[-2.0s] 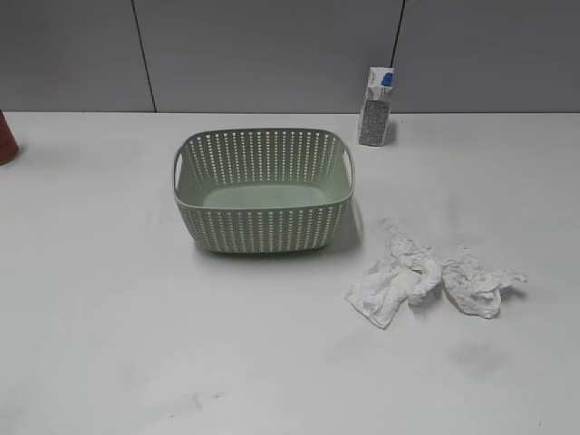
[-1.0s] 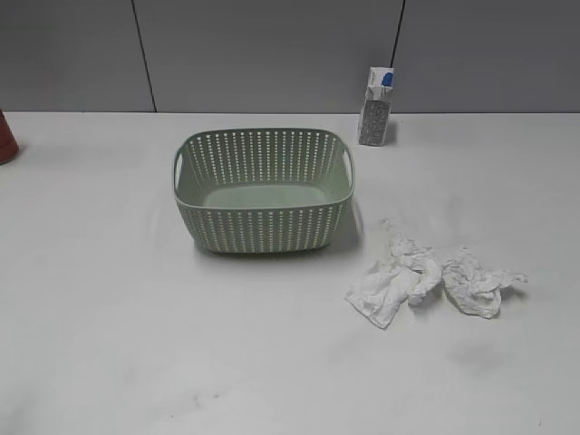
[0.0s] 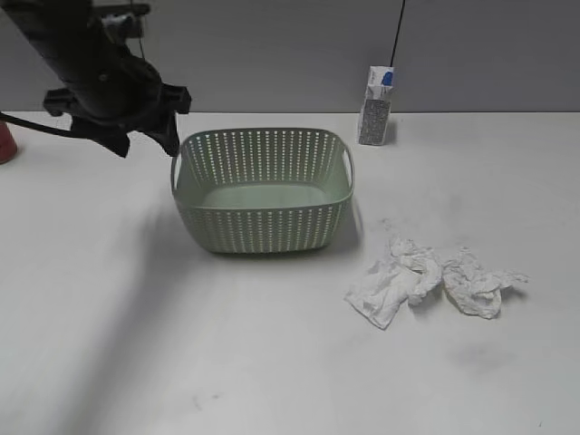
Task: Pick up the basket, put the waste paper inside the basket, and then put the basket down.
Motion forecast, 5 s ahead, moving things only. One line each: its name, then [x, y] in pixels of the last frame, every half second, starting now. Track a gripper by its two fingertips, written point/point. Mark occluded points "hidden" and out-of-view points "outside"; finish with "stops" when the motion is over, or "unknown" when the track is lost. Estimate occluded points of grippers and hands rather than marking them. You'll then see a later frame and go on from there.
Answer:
green perforated basket: [264, 190] [250, 193] [237, 196] [223, 198] [182, 241] [165, 287] [167, 281] [167, 282] stops
crumpled white paper: [478, 285] [478, 285] [478, 285] [478, 285] [478, 285] [478, 285] [477, 282] [475, 277] [465, 257] [390, 181] [214, 189]
robot's left gripper: [130, 147]/[173, 148] [166, 179]/[202, 177] [184, 185]/[186, 185] [152, 178]/[152, 178] [86, 221]/[86, 221] [82, 271]/[82, 271] stops
robot's right gripper: outside outside outside outside outside outside [524, 276]/[577, 264] [462, 299]/[502, 281] [485, 271]/[488, 270] [397, 189]/[400, 186] [223, 207]/[238, 199]

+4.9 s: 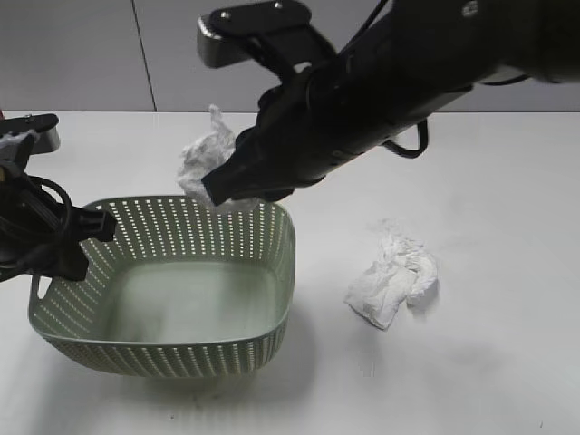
crumpled white paper: [216, 169] [205, 299] [205, 304] [205, 304] [205, 304] [206, 301] [202, 303] [191, 312] [184, 316] stops
twisted white paper: [412, 265] [412, 265] [412, 265] [415, 266] [423, 271] [365, 205] [277, 220] [234, 274] [236, 280] stops
folded white paper: [381, 294] [381, 294] [381, 294] [381, 294] [381, 294] [381, 294] [381, 294] [381, 294] [381, 294] [381, 294] [379, 264]
robot's right gripper: [232, 185]/[239, 181] [229, 198]/[280, 174] [409, 210]/[459, 209] [423, 268]/[462, 272] [438, 272]/[440, 272] [414, 197]/[416, 197] [237, 172]/[240, 171] [212, 193]/[267, 167] [369, 217]/[412, 197] [367, 305]/[402, 284] [383, 287]/[384, 286]

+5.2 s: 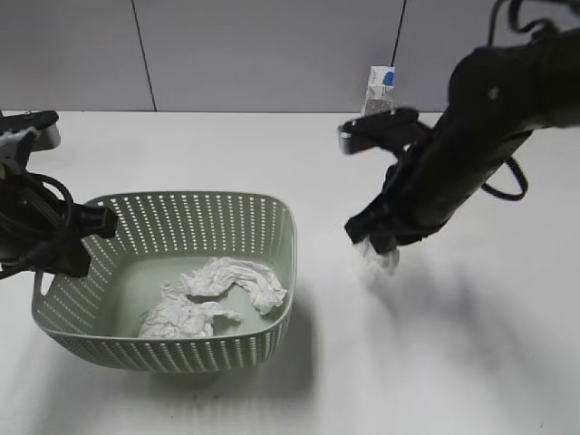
green perforated basket: [167, 281] [167, 281] [167, 281] [198, 246] [229, 211] [242, 198] [243, 200] stops
crumpled white paper: [183, 318] [183, 318] [181, 320] [209, 276] [237, 232] [249, 216] stops
twisted white paper: [236, 282] [236, 282] [241, 280] [264, 248] [286, 216] [295, 204] stops
folded white paper: [379, 247] [242, 149] [197, 295] [223, 254] [249, 213] [259, 198] [259, 200] stops
robot's left gripper: [83, 268]/[83, 268] [83, 268]/[83, 268] [83, 268]/[84, 268] [87, 264]/[87, 264] [152, 190]/[153, 190] [174, 195]/[174, 195] [151, 196]/[194, 195] [86, 120]/[141, 122] outside outside outside
robot's right gripper: [378, 247]/[380, 246] [254, 135]/[256, 134] [167, 264]/[218, 229] [370, 158]/[413, 147] outside outside outside outside stops

